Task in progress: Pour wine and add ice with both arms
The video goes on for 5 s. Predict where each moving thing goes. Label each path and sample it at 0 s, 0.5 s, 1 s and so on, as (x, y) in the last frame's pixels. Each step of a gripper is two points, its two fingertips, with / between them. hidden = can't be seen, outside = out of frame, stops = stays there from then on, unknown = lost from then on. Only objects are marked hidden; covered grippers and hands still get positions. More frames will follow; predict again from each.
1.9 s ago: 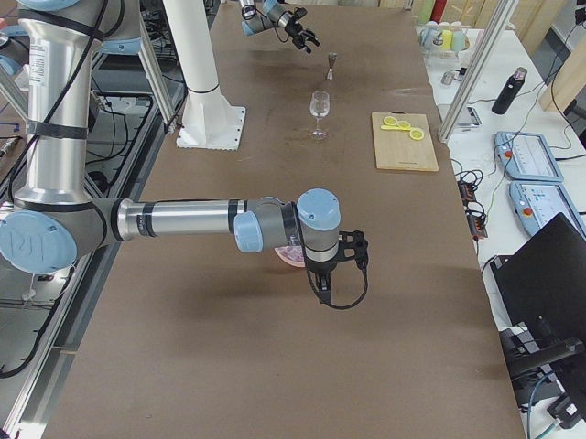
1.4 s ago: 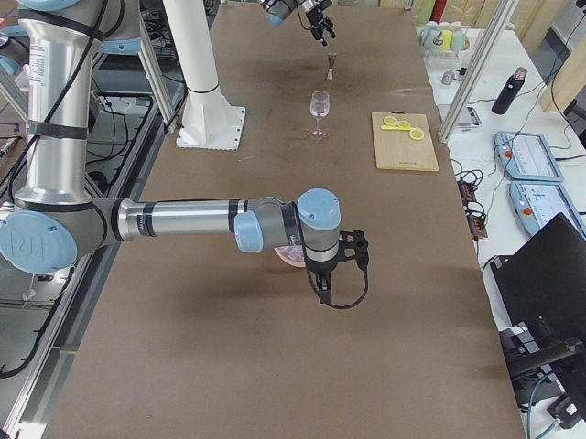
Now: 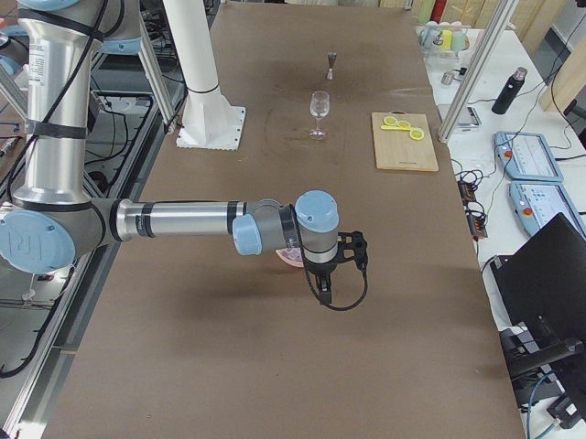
clear ice cube: hidden hidden (306, 245) (306, 245) (306, 245) (306, 245) (306, 245) (306, 245) (306, 243) (314, 223) (332, 184)
robot's right gripper: (321, 269)/(325, 299) (321, 269)/(325, 299) (329, 255)/(333, 285) (330, 221)/(331, 248) (320, 217)/(318, 241) (313, 222)/(308, 244) (308, 232)/(305, 247) (306, 234)/(303, 246) (305, 237)/(304, 244) (309, 224)/(308, 230) (332, 179)/(332, 186)

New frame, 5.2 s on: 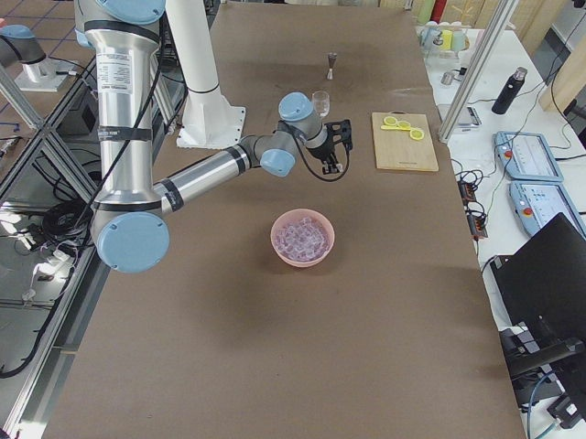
clear ice cube: (340, 167) (332, 143) (324, 119) (320, 104) (320, 98) (320, 91) (320, 96) (320, 105) (320, 111) stops
robot's right gripper: (337, 162)/(337, 169) (336, 128)/(336, 134) (325, 111)/(324, 116) (315, 96)/(314, 101) (314, 89)/(313, 94) (318, 89)/(317, 93) (319, 90)/(318, 95) (319, 88)/(318, 95) (321, 81)/(318, 96) (340, 96)/(339, 110) (359, 138)/(364, 155)

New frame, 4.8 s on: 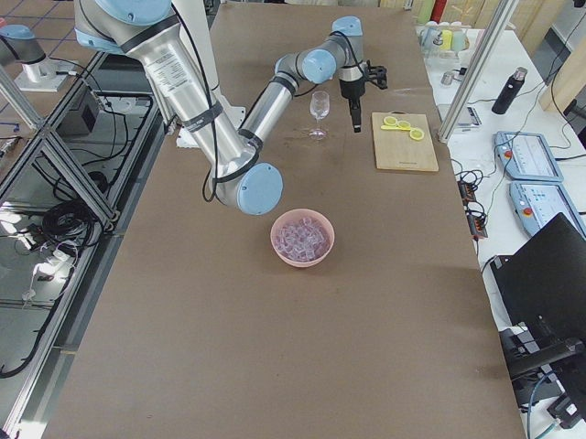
robot's right gripper: (355, 118)/(357, 133) (358, 173)/(367, 191) (345, 242)/(358, 267) (313, 297)/(321, 330) (305, 291)/(301, 324) (305, 292)/(297, 326) (304, 291)/(297, 324) (307, 283)/(302, 316) (308, 277)/(306, 309) stops

